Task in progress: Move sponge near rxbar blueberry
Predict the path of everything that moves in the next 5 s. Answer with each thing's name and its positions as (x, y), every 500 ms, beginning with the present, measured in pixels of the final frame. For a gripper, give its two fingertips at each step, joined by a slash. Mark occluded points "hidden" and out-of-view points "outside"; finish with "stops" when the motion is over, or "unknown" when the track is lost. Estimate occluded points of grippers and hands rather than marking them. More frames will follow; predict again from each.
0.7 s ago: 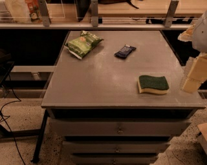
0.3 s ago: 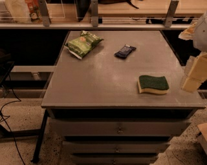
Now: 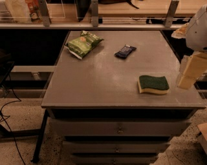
green and yellow sponge: (153, 85) (153, 85) (153, 85) (153, 84) (151, 82) (152, 82) (152, 78) (151, 70) (151, 60) (148, 54) (143, 54)
robot gripper: (180, 87)/(172, 36) (174, 90)/(166, 44) (168, 92)/(160, 53) (165, 94)/(159, 61) (161, 90)/(157, 71) (160, 89)/(157, 72) (160, 86)/(156, 69) (159, 78)/(156, 63) (158, 68)/(156, 54) (154, 62)/(154, 48) (148, 62)/(149, 49)

